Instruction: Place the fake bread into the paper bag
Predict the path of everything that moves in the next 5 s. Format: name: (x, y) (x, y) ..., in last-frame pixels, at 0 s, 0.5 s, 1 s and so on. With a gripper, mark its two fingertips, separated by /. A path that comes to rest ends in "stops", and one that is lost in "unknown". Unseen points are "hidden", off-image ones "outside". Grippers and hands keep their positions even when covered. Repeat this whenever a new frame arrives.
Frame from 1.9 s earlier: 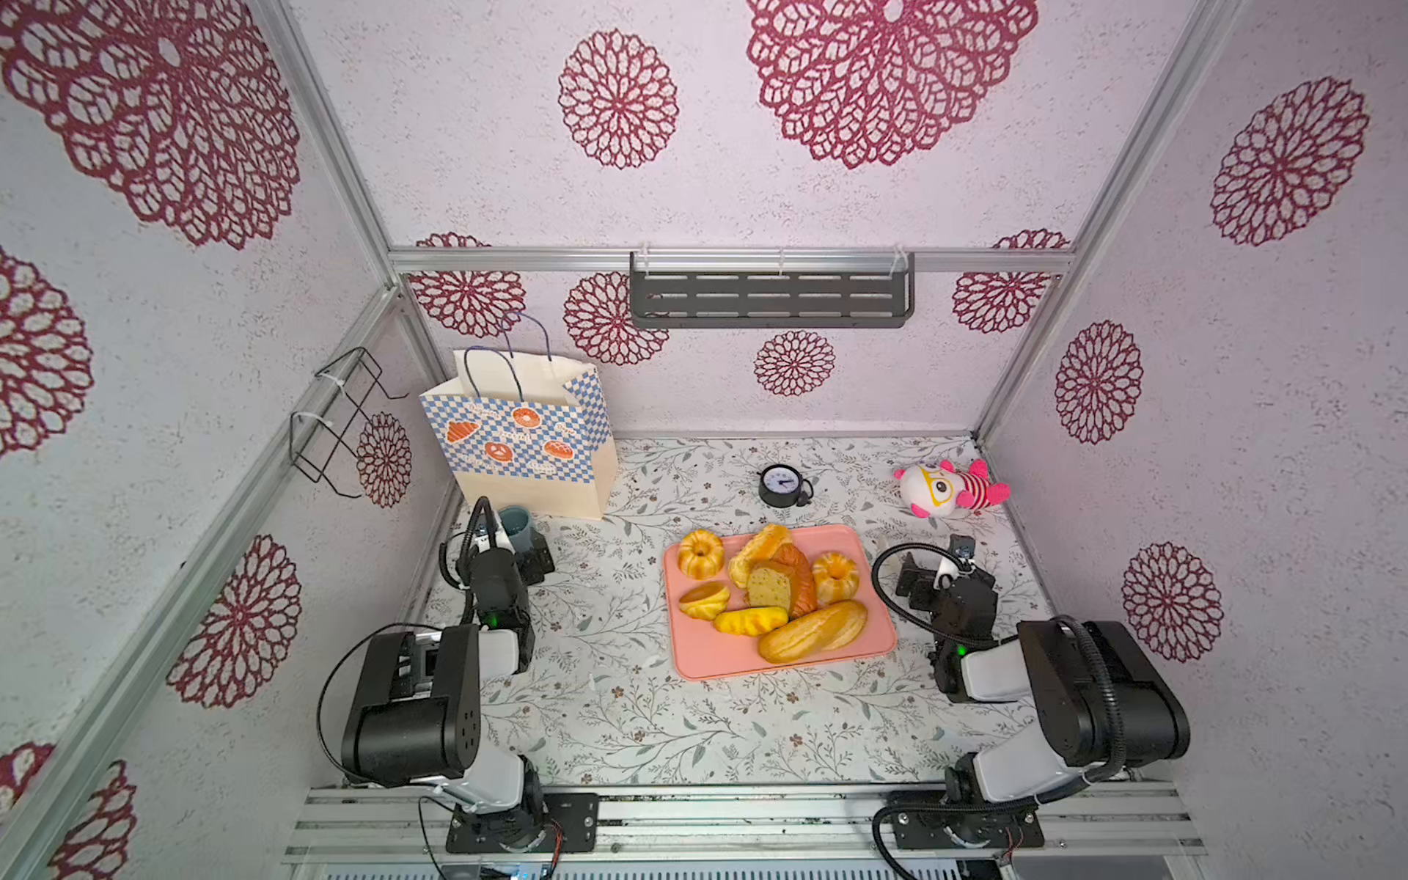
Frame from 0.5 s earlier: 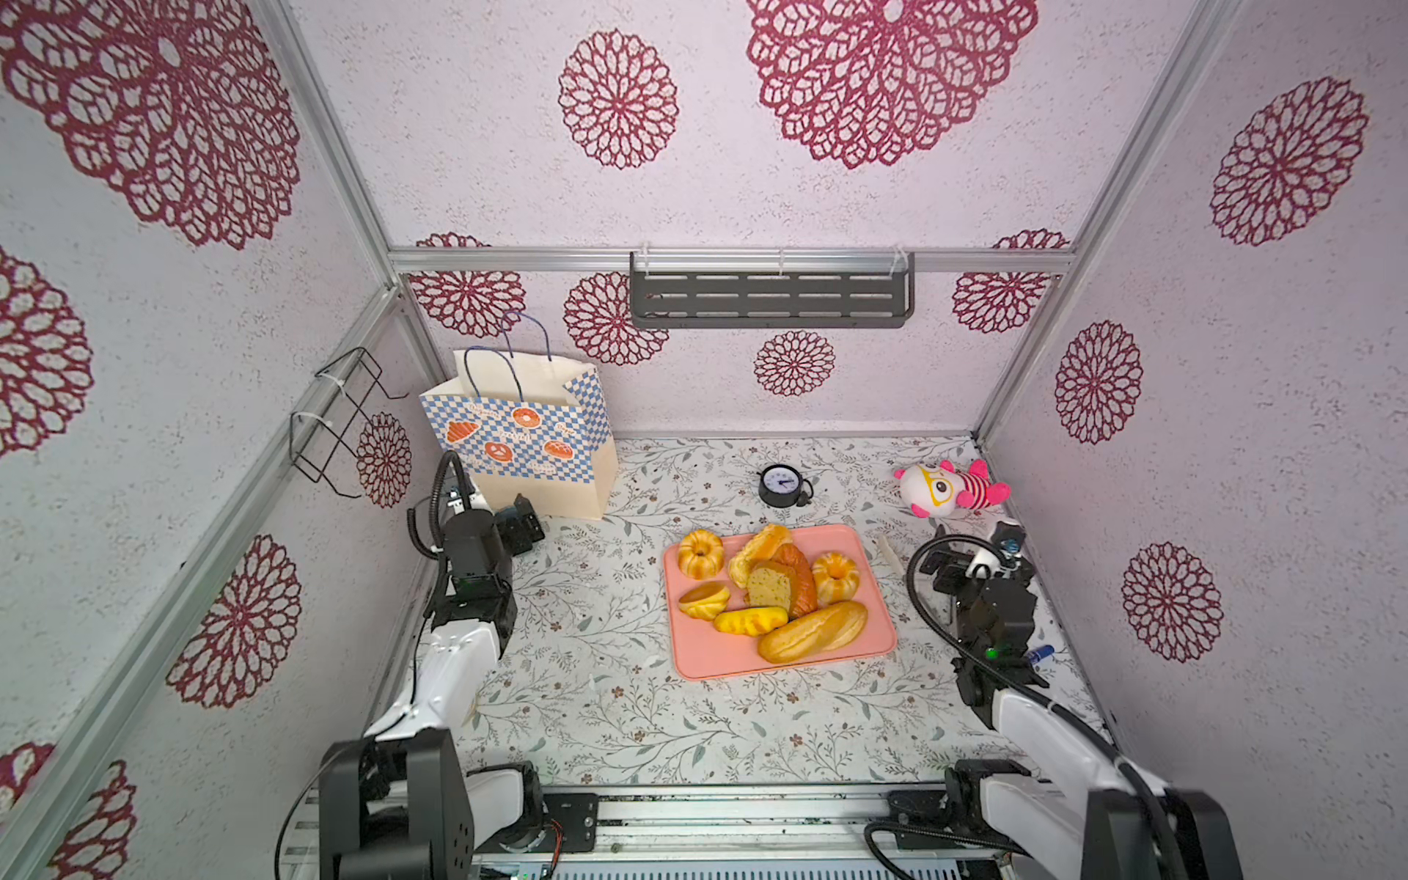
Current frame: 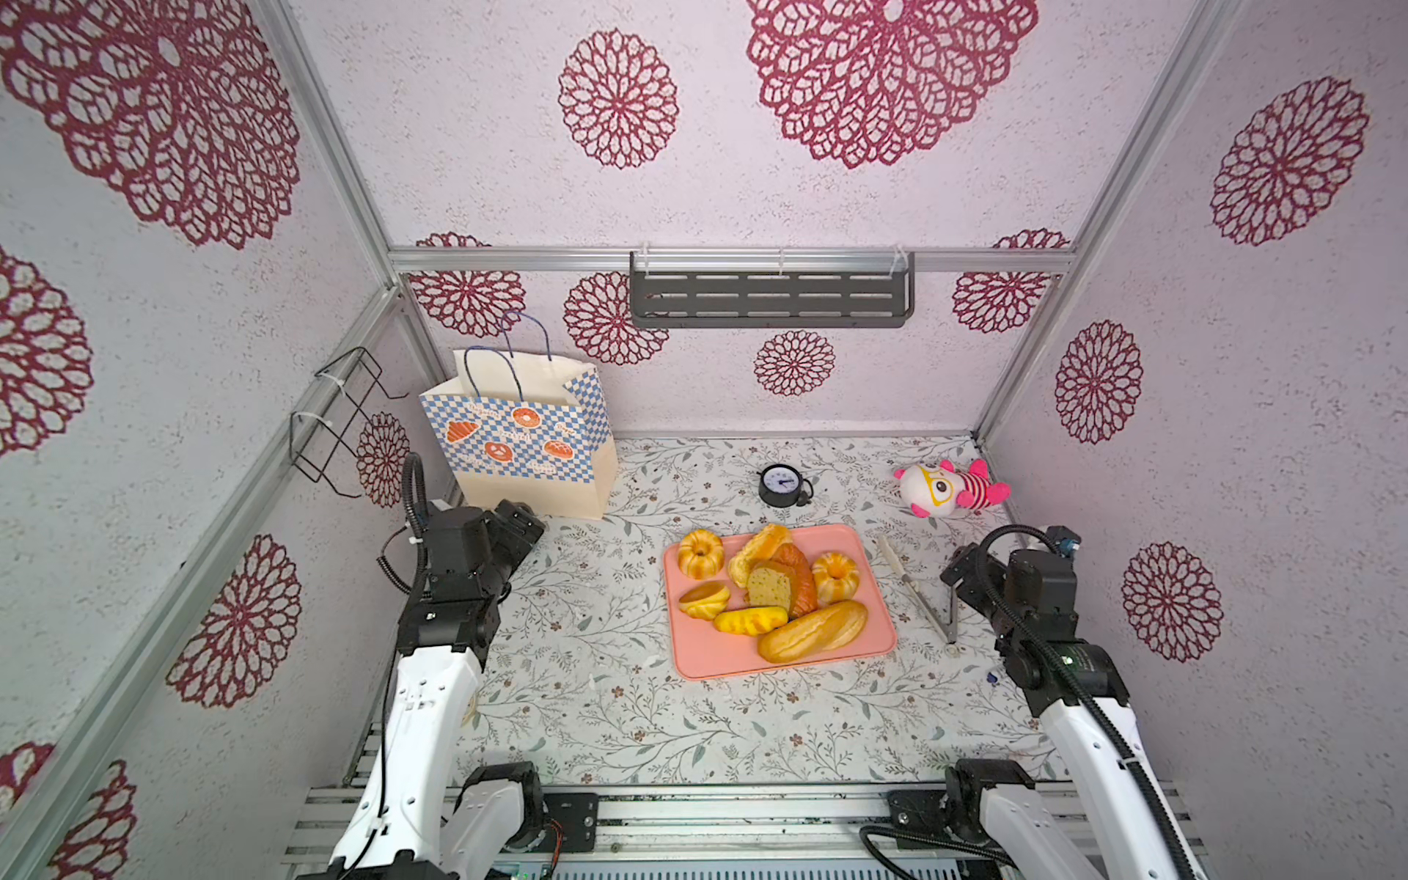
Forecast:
blue checkered paper bag: (524, 436) (524, 436) (524, 436) (524, 436) (524, 436) (524, 436) (535, 435) (557, 432) (579, 442) (601, 462) (601, 541)
robot's left gripper: (492, 554)/(526, 507) (487, 465)/(511, 420) (520, 424)/(530, 383) (536, 421)/(545, 381) (549, 432)/(557, 399) (554, 424)/(559, 406) (564, 420)/(565, 416) (580, 410)/(580, 408) (595, 405)/(596, 403) (597, 461)/(599, 459) (594, 540)/(595, 539)
robot's right gripper: (958, 552)/(1010, 590) (908, 529)/(949, 560) (858, 513)/(903, 535) (820, 511)/(863, 529) (735, 502)/(781, 507) (712, 505)/(757, 504) (717, 512)/(759, 511) (720, 516)/(763, 515) (731, 510)/(775, 509) (738, 514)/(783, 511) (728, 494)/(772, 493)

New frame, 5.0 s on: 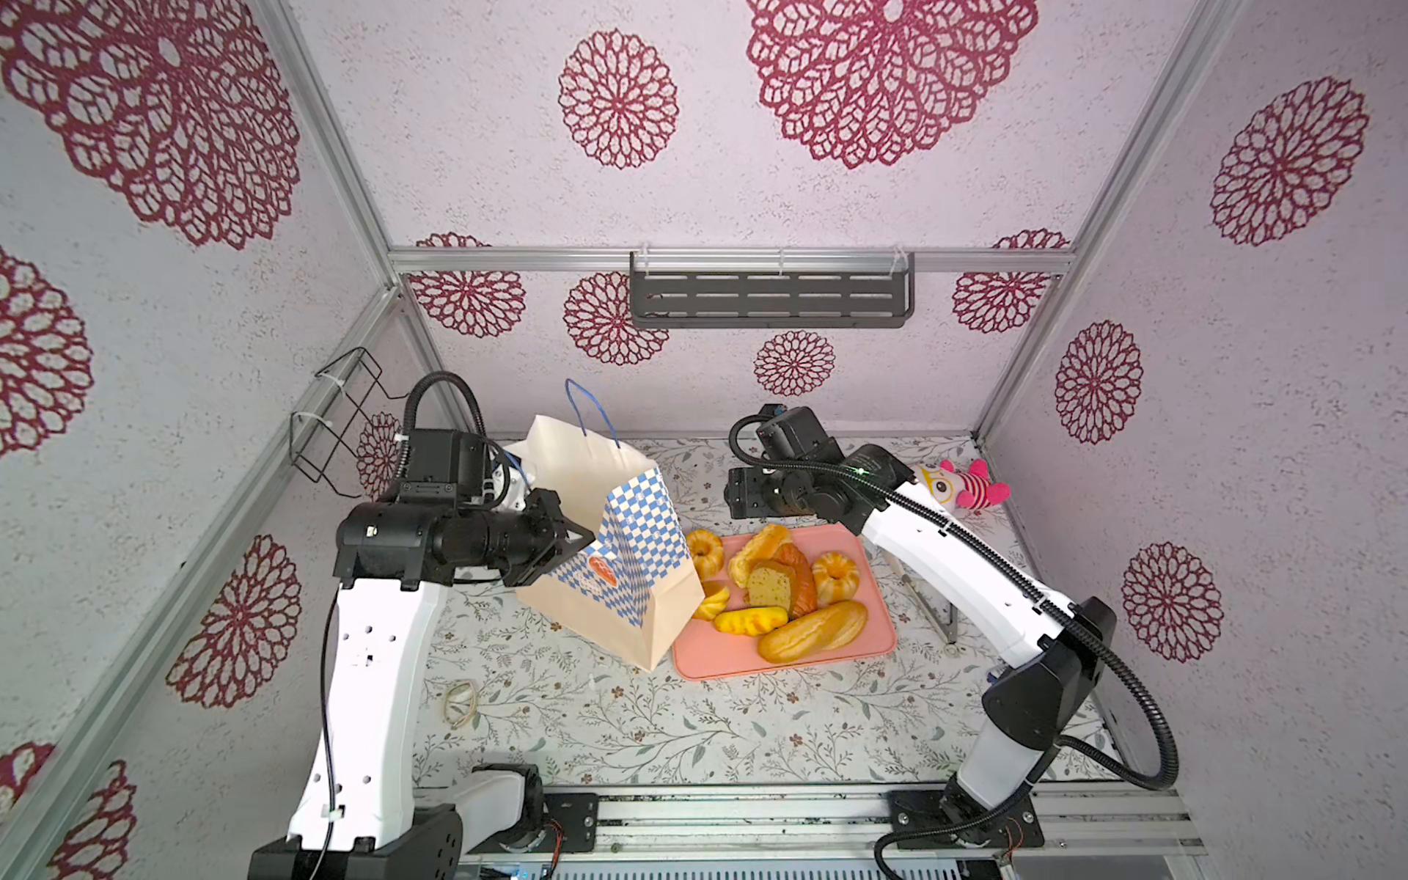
blue checkered paper bag: (601, 541) (585, 598) (576, 627) (571, 639) (570, 640) (570, 640) (570, 640) (570, 640) (578, 622) (592, 590) (590, 574)
robot's left gripper: (594, 540)/(595, 539) (577, 614)/(579, 613) (540, 675)/(581, 641) (492, 672)/(541, 624) (470, 612)/(523, 561) (400, 604)/(459, 535) (446, 618)/(480, 569) (466, 624)/(493, 589) (497, 573)/(499, 571) (532, 524)/(533, 523) (537, 504)/(541, 499)
robot's right gripper: (728, 494)/(772, 493) (668, 543)/(708, 536) (646, 597)/(685, 587) (646, 603)/(686, 592) (645, 603)/(685, 591) (643, 594)/(683, 580) (665, 591)/(706, 575) (678, 585)/(719, 568) (678, 581)/(719, 565) (669, 588)/(709, 570) (658, 608)/(695, 588)

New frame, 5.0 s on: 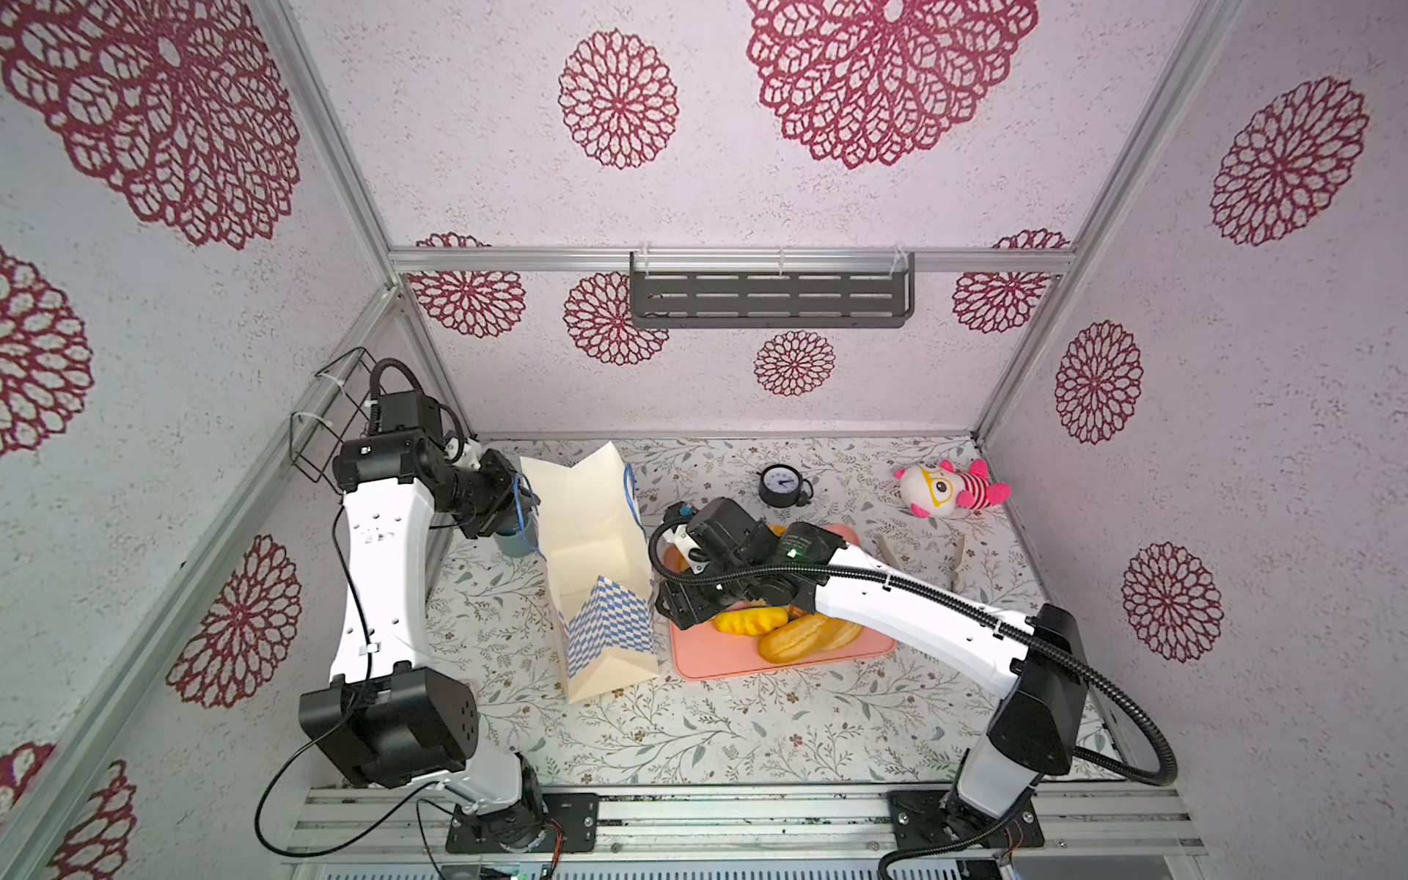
robot's left gripper: (537, 504)/(541, 499) (487, 517)/(527, 466) (459, 514)/(483, 452) (521, 456)/(560, 402) (698, 504)/(773, 497) (645, 504)/(720, 500) (643, 513)/(714, 500) (698, 523)/(767, 517) (700, 520)/(770, 514) (700, 521)/(770, 515) (692, 530)/(761, 520)
robot's right gripper: (658, 608)/(695, 588) (655, 617)/(694, 593) (731, 543)/(792, 527) (879, 503)/(944, 517) (950, 591)/(1001, 630) (930, 593)/(978, 628) (902, 602)/(948, 628) (910, 599)/(964, 623) (898, 608)/(947, 629) (899, 599)/(941, 614) (898, 594)/(943, 607)

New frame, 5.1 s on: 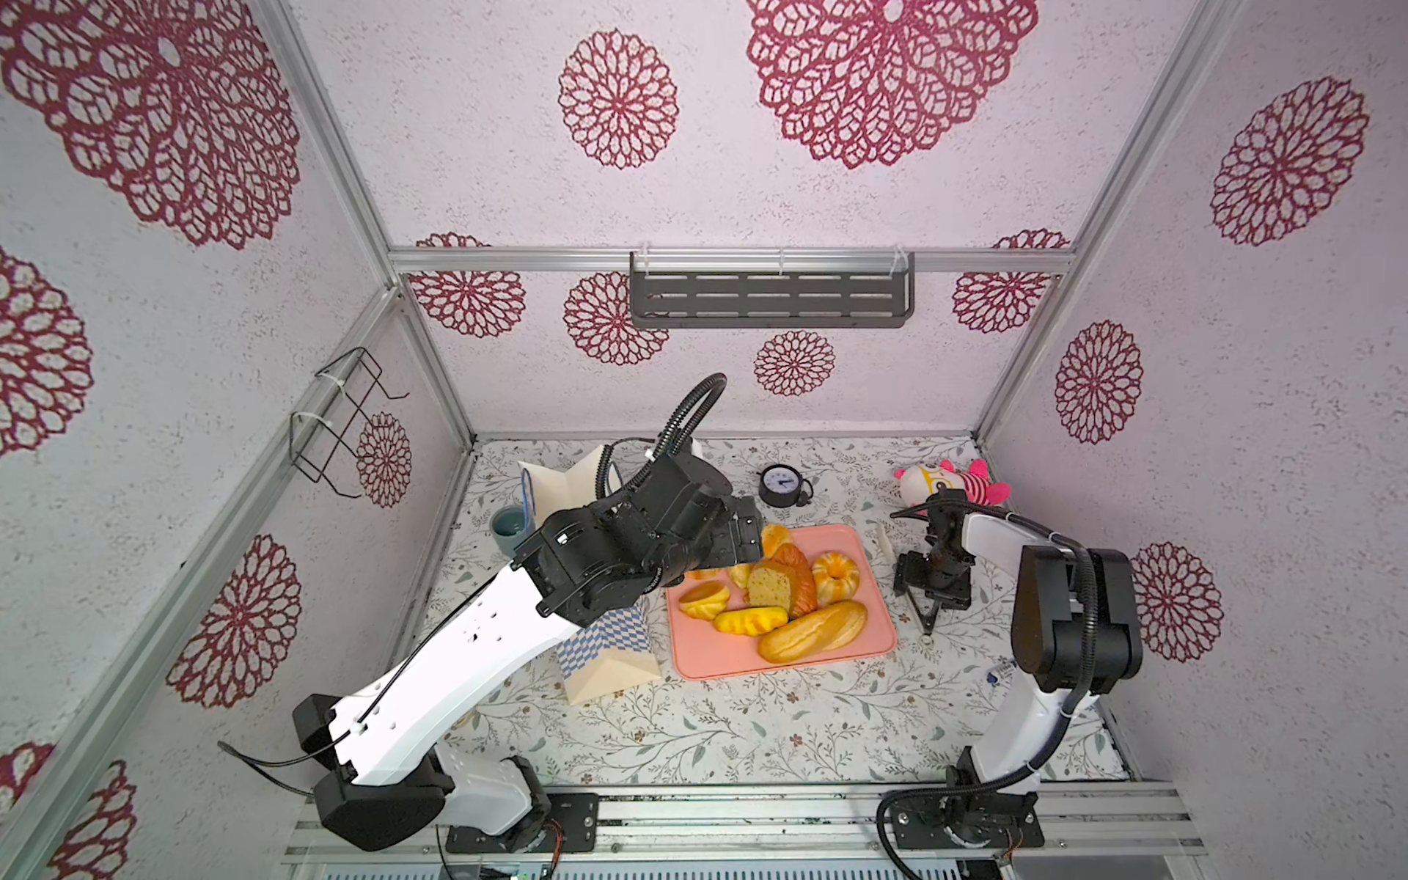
white-tipped metal tongs: (915, 579) (924, 564) (936, 534) (919, 508) (897, 494) (880, 508) (849, 583) (836, 609) (838, 609) (836, 609) (827, 607)
robot's left gripper: (690, 529)/(759, 518) (690, 523)/(759, 510) (711, 500)/(777, 486) (755, 490)/(816, 476) (755, 501)/(816, 490) (632, 461)/(705, 443) (442, 549)/(521, 510) (484, 609)/(558, 576) (505, 609)/(568, 574) (517, 589)/(554, 567) (539, 577)/(542, 576)
robot's right gripper: (899, 594)/(941, 606) (908, 594)/(935, 602) (930, 552)/(951, 558) (903, 522)/(918, 532) (882, 499)/(896, 515) (867, 521)/(885, 533) (843, 594)/(864, 598) (832, 623)/(854, 622) (838, 625)/(861, 620) (831, 625)/(854, 618) (821, 620)/(842, 613)

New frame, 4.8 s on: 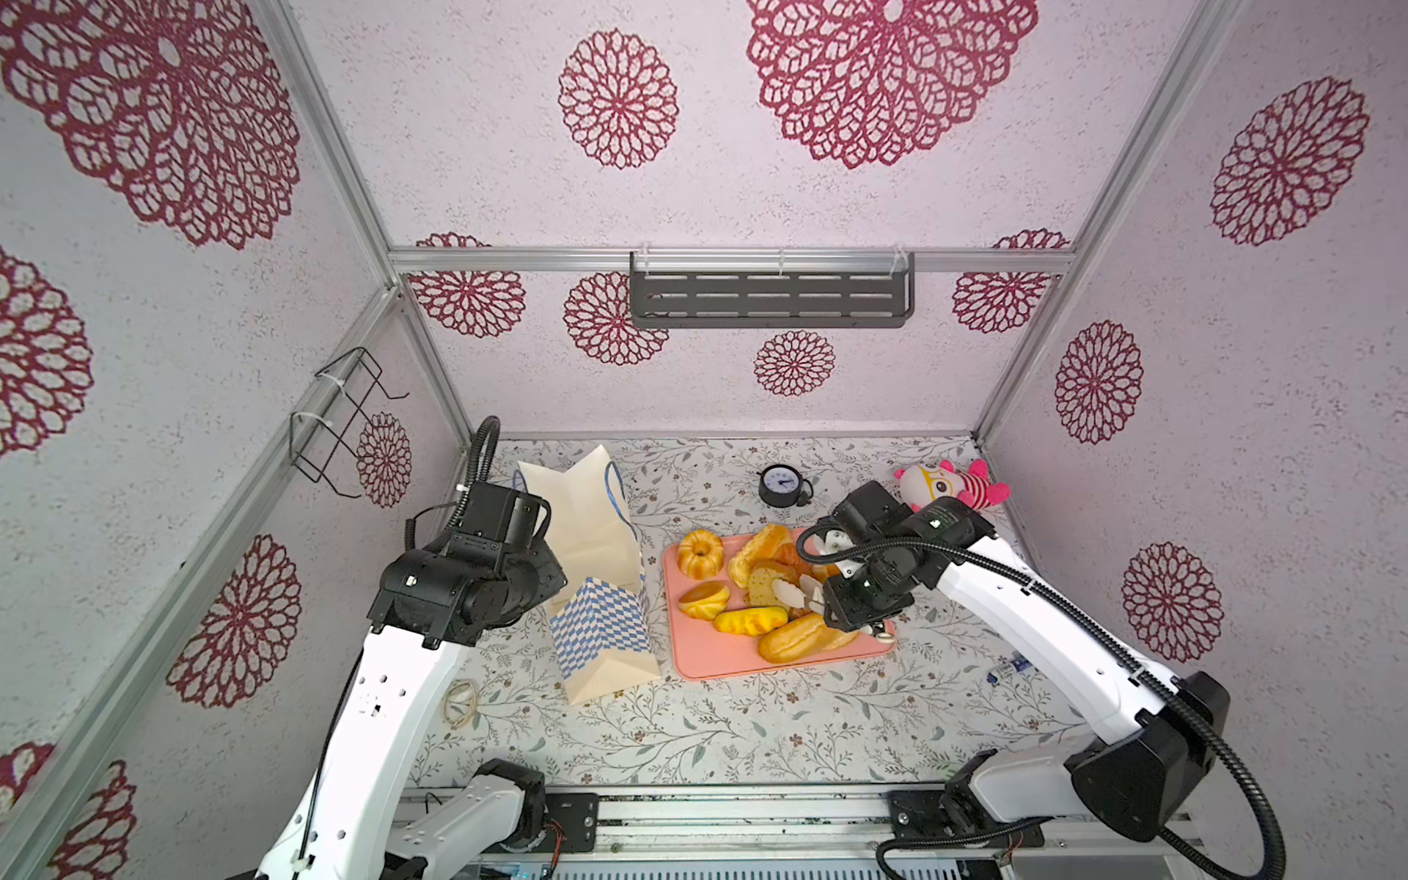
blue checkered paper bag: (590, 574) (588, 571) (595, 562) (607, 554) (609, 550) stops
thick bread slice: (770, 585) (770, 584) (776, 569) (781, 517) (707, 491) (633, 465) (634, 495) (641, 521) (636, 547) (623, 563) hidden
white-tipped metal tongs: (832, 609) (821, 602) (827, 588) (836, 553) (768, 526) (700, 500) (697, 523) (695, 540) (693, 549) (699, 527) (746, 458)
robot's left gripper: (531, 584)/(547, 574) (540, 573)/(542, 572) (548, 554)/(550, 553) (563, 537)/(565, 536) stops
robot's right gripper: (827, 623)/(849, 615) (819, 617)/(841, 609) (820, 605)/(834, 600) (837, 558)/(853, 553) (793, 453)/(806, 452) (688, 503)/(702, 500) (692, 540)/(707, 535) (692, 554)/(707, 548) (690, 560)/(713, 550) (686, 541)/(709, 533) (727, 474)/(750, 470)

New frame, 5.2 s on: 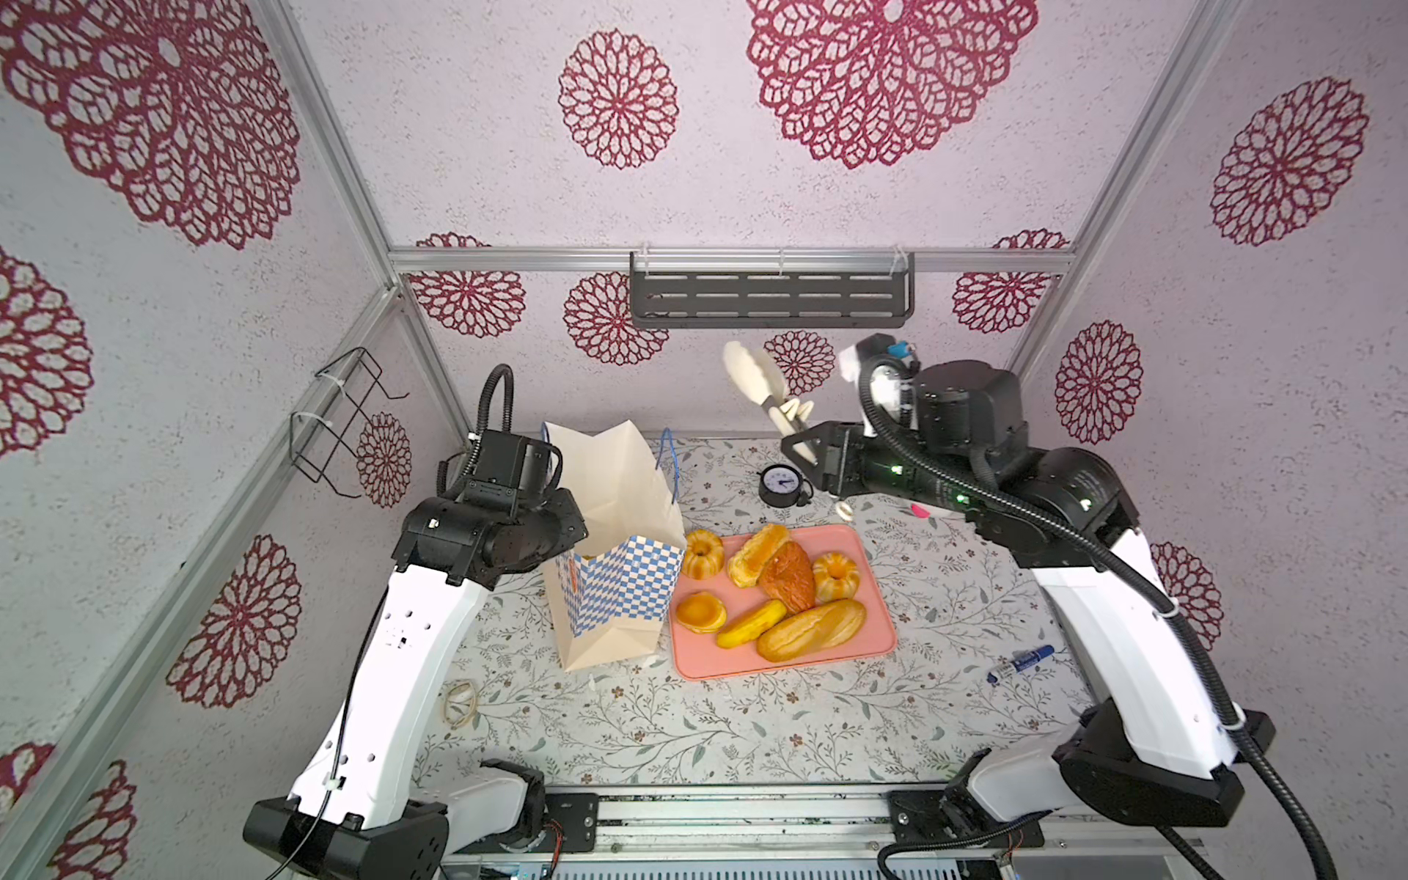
fluted ring bun: (834, 576) (834, 576) (834, 576) (834, 576) (834, 576) (834, 576) (834, 574) (834, 571) (838, 555) (826, 475) (710, 385)
white-tipped metal tongs: (783, 420) (858, 477) (856, 559) (875, 576) (870, 583) (867, 586) (868, 587) (873, 585) (879, 574) (877, 516) (782, 447)
robot's right gripper: (784, 444)/(806, 444) (853, 493)/(874, 497) (847, 571)/(867, 576) (872, 588)/(894, 597) (868, 598)/(891, 607) (865, 597)/(884, 605) (866, 605)/(885, 612) (866, 606)/(888, 613) (872, 592)/(887, 597) (872, 528)/(885, 533) (781, 457)/(791, 460)

